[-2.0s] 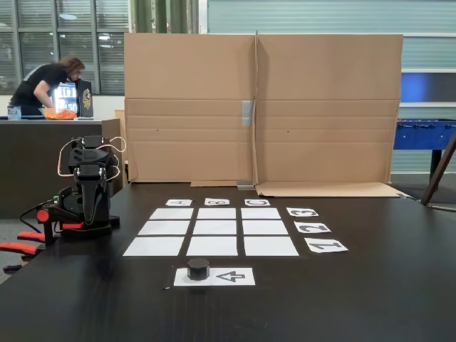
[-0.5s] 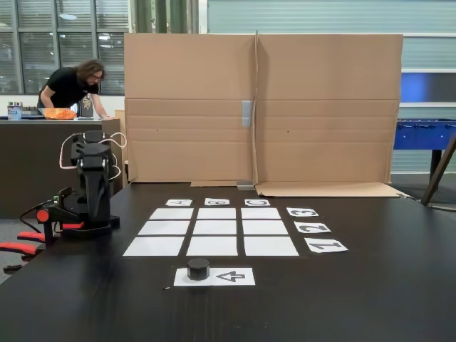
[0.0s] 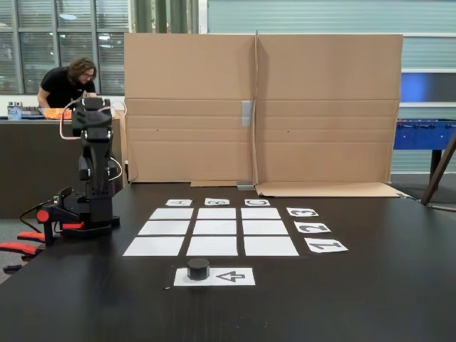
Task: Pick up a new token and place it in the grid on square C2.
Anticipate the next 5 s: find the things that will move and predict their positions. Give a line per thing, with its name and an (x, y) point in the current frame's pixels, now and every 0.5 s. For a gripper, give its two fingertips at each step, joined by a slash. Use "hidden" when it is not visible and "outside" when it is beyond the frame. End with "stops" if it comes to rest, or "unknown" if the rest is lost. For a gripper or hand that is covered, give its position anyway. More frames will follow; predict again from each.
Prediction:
black cylindrical token: (198, 269) (198, 269) (198, 269) (198, 269) (198, 269) (198, 269) (198, 269) (198, 269) (198, 269) (197, 267) (197, 254)
gripper: (99, 191)/(99, 190) (100, 186)/(103, 176) (111, 196)/(121, 194) (138, 218)/(160, 222) (166, 236)/(197, 245) (183, 244)/(217, 254) (190, 257)/(224, 270) (191, 261)/(224, 277) (195, 270)/(208, 276) (195, 272)/(204, 276) (196, 258)/(204, 260)

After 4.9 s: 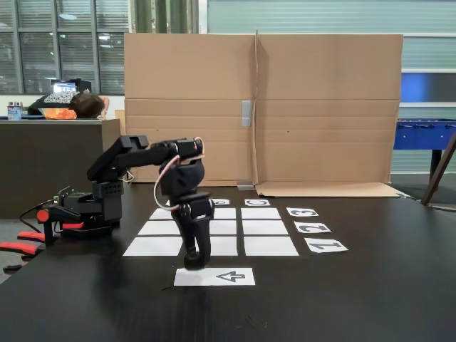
black cylindrical token: (195, 261) (205, 227) (222, 202) (239, 192) (250, 205) (258, 209) (259, 212) (261, 215) (267, 220) (270, 222) (270, 222)
gripper: (195, 264)/(203, 267) (205, 230)/(214, 230) (219, 205)/(230, 204) (234, 196)/(246, 194) (246, 209)/(258, 207) (253, 213)/(265, 211) (254, 215)/(266, 213) (256, 218)/(268, 215) (256, 217)/(276, 213) (258, 202)/(281, 194) (254, 163)/(276, 143)

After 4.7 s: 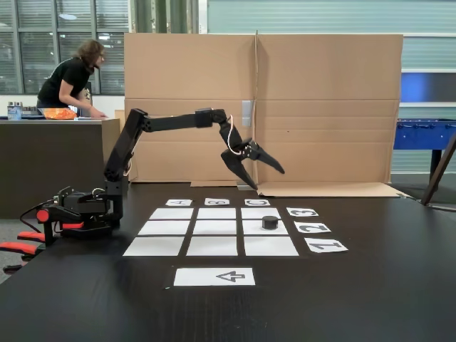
gripper: (258, 190)/(283, 179) (243, 146)/(262, 120) (184, 124)/(192, 87) (109, 135)/(107, 105) (78, 176)/(77, 173) (75, 210)/(75, 210) (75, 224)/(75, 224) stops

